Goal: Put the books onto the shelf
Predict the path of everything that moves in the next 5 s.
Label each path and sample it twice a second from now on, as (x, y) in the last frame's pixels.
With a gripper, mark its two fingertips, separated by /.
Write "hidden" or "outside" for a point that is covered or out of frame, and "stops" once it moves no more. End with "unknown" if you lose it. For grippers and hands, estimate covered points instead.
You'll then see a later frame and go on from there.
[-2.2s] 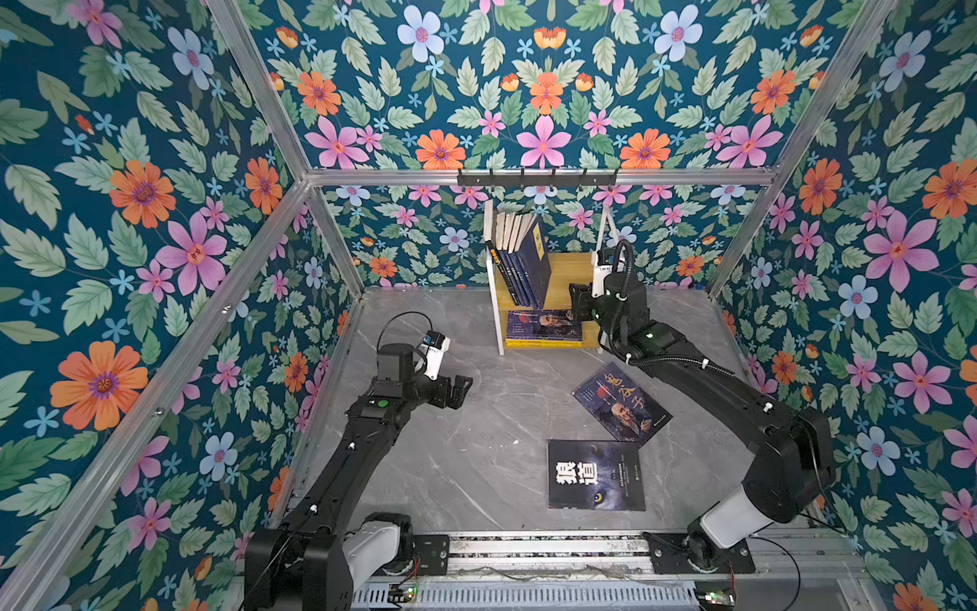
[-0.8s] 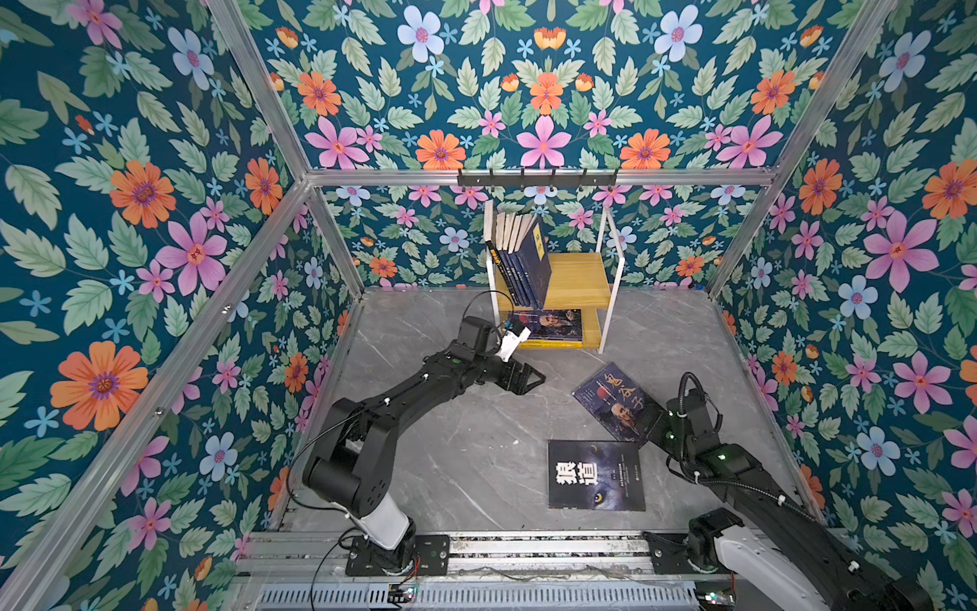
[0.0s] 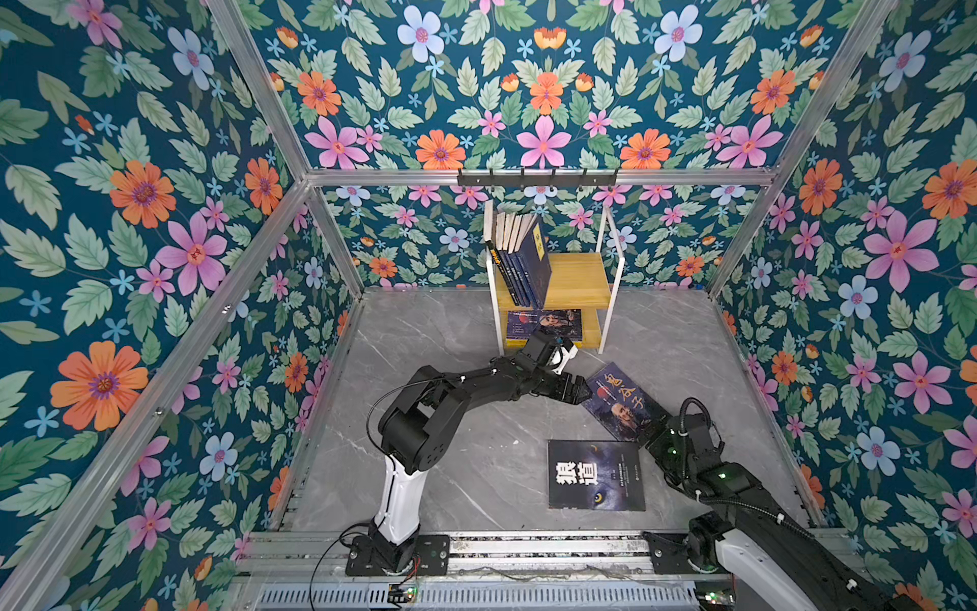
purple book with portrait cover: (623, 403) (624, 403) (624, 403) (627, 402) (626, 396) (624, 387) (628, 372) (623, 361) (603, 364) (585, 366) (582, 365)
robot's left gripper: (565, 388)/(591, 394) (574, 390)/(594, 393) (581, 392)/(590, 393) (582, 391)/(589, 392) (580, 392)/(587, 392) (565, 394)/(583, 394) (552, 374)/(573, 370) (568, 377)/(582, 363) (569, 374)/(578, 362) (566, 367)/(567, 365) (565, 365)/(566, 362)
robot's right gripper: (636, 431)/(659, 457) (637, 431)/(656, 456) (635, 420)/(651, 443) (639, 412)/(653, 430) (648, 411)/(651, 415) (649, 401)/(650, 402) (657, 389)/(658, 390) (651, 381)/(652, 383) (625, 386)/(625, 388) (613, 395)/(617, 412) (610, 394)/(613, 421)

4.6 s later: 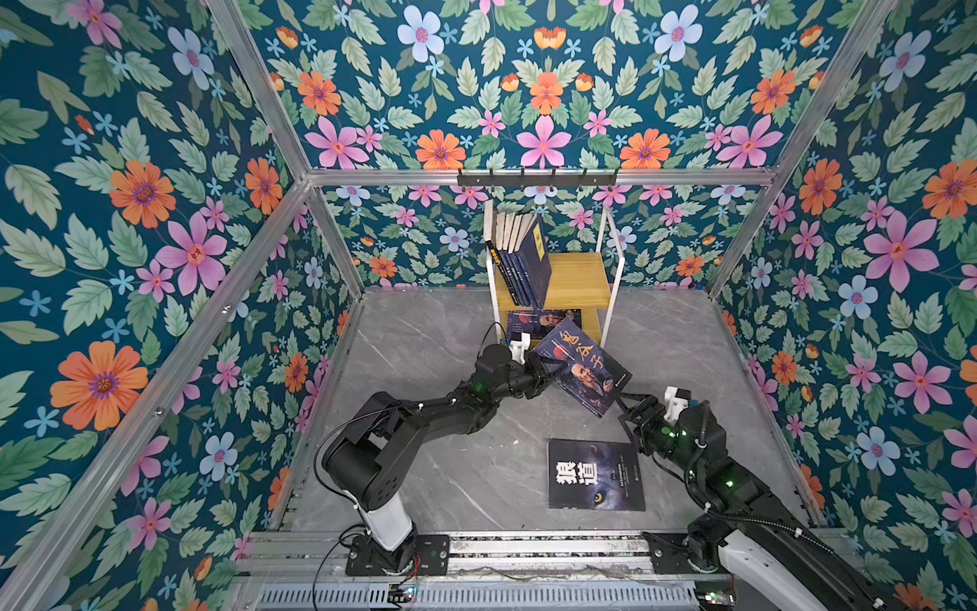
purple book with portrait cover: (582, 367) (582, 365) (582, 364) (587, 368) (592, 373) (567, 366) (542, 362) (527, 366) (522, 366) (514, 363) (505, 360)
robot's left gripper: (564, 366)/(566, 363) (565, 365)/(567, 362) (564, 365)/(566, 362) (555, 374)/(567, 359) (512, 362)/(532, 354) (495, 364)/(513, 363) (495, 356)/(506, 353) (494, 351)/(498, 349) (492, 348)/(494, 347) (480, 348)/(482, 347) (477, 344)/(478, 343)
robot's right gripper: (613, 397)/(617, 417) (610, 390)/(612, 417) (602, 383)/(602, 401) (625, 383)/(625, 385) (622, 384)/(623, 387) (601, 374)/(602, 375) (582, 362)/(582, 364) (566, 362)/(566, 363) (560, 367)/(560, 373) (579, 369)/(591, 385) (568, 380)/(595, 370)

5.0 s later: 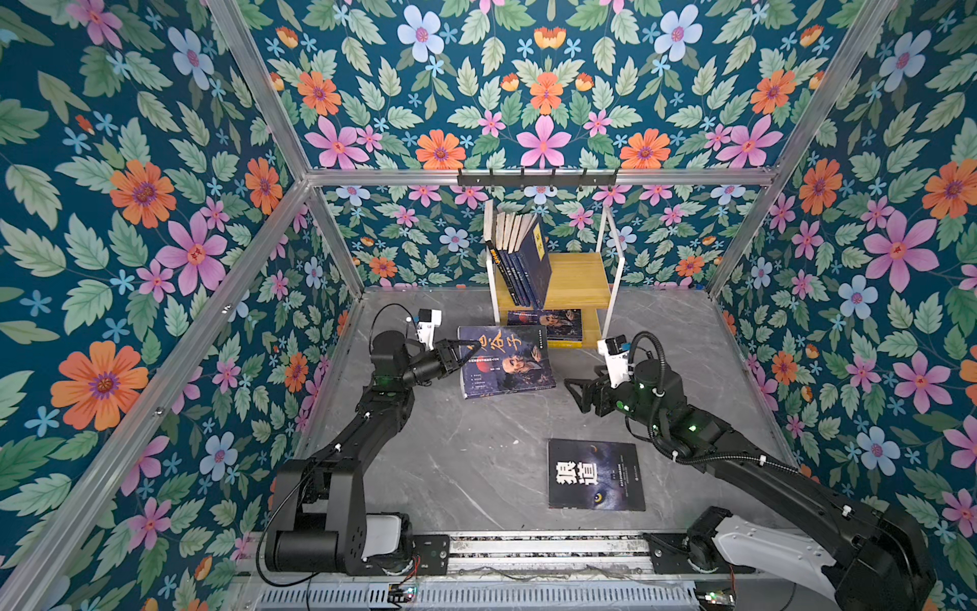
purple book with portrait cover: (505, 360) (507, 357) (508, 357) (508, 357) (510, 353) (516, 352) (527, 359) (540, 354) (552, 344) (560, 335) (554, 327)
robot's left gripper: (477, 344)/(478, 342) (479, 340)/(480, 339) (480, 341)/(481, 339) (480, 341)/(481, 339) (481, 340)/(482, 339) (479, 341)/(485, 335) (467, 337)/(476, 330) (434, 337)/(453, 332) (408, 341)/(440, 341) stops
robot's right gripper: (565, 382)/(592, 370) (530, 415)/(550, 376) (515, 416)/(524, 379) (511, 383)/(521, 355) (517, 360)/(518, 358) (521, 360)/(522, 357) (532, 366)/(533, 362) (550, 367)/(552, 363) (568, 351)/(569, 347) (567, 337)/(568, 333) (560, 321)/(561, 317)

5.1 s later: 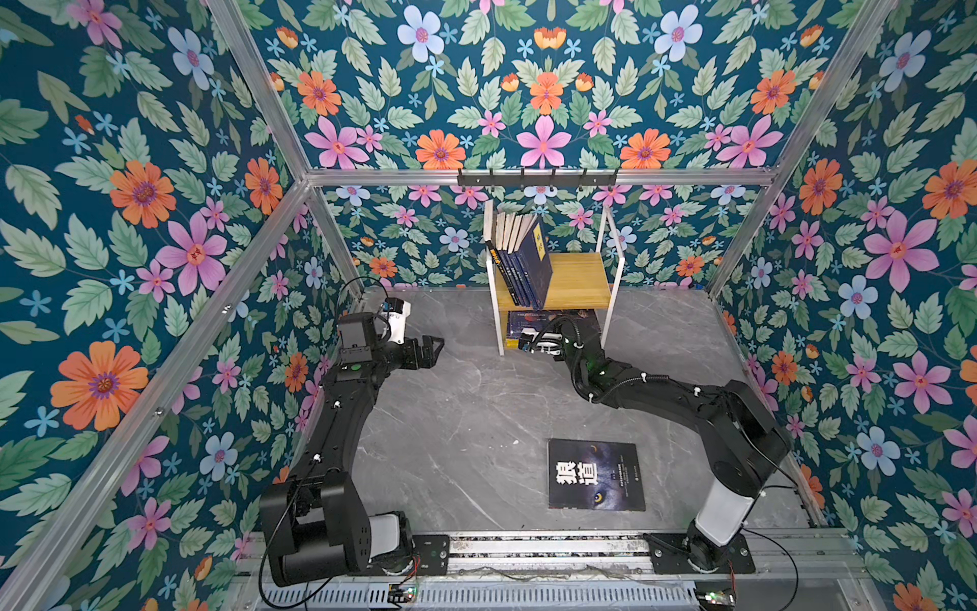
robot's right gripper: (559, 320)/(560, 316) (551, 328)/(551, 324) (556, 347)/(556, 335) (557, 330)/(557, 326) (554, 325)/(555, 321) (554, 327)/(554, 323) (553, 331)/(554, 320) (552, 341)/(554, 324) (555, 344)/(557, 328) stops

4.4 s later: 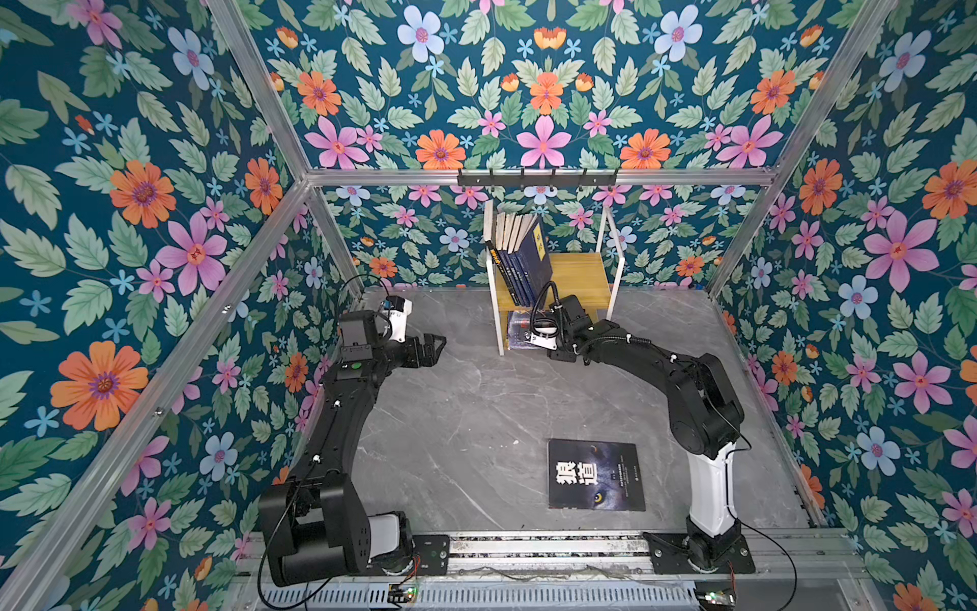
robot's left gripper: (413, 338)/(445, 340) (413, 339)/(445, 340) (413, 339)/(445, 341) (413, 340)/(445, 341) (414, 341)/(445, 342) (413, 340)/(445, 342) (413, 340)/(445, 342) (418, 343)/(448, 344) (431, 349)/(459, 349) stops
robot's right gripper: (553, 348)/(555, 332) (552, 353)/(556, 328) (553, 345)/(555, 329) (550, 342)/(552, 326) (564, 347)/(566, 330) (568, 341)/(569, 329) (567, 336)/(568, 326) (571, 337)/(576, 318) (586, 378)/(611, 362) (607, 425)/(641, 427) (620, 461)/(651, 474)

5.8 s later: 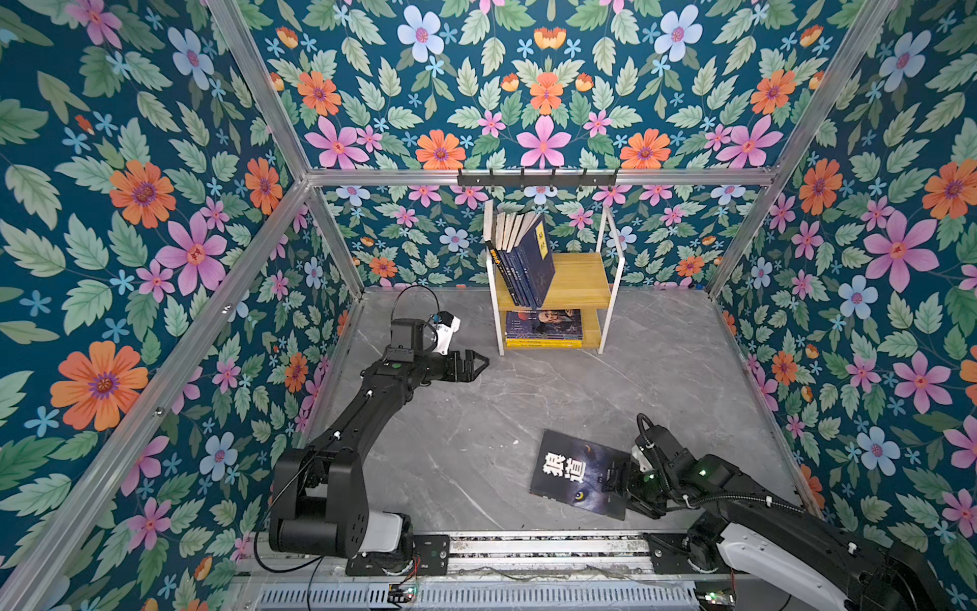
black book with wolf cover: (582, 474) (558, 458) (534, 443) (524, 435) (523, 428) (525, 425) (528, 423) (527, 420) stops
robot's left gripper: (461, 360)/(487, 362) (479, 398)/(504, 400) (484, 407)/(505, 407) (487, 412)/(504, 411) (491, 405)/(498, 405) (496, 404)/(497, 404) (496, 402)/(497, 402) stops
robot's right gripper: (603, 493)/(624, 508) (578, 478)/(595, 491) (559, 466)/(574, 477) (550, 459)/(564, 469) (546, 454)/(560, 463) (560, 454)/(577, 463) (578, 444)/(603, 447) (577, 435)/(603, 425) (561, 423)/(586, 405) (522, 451)/(534, 421) (516, 453)/(528, 426)

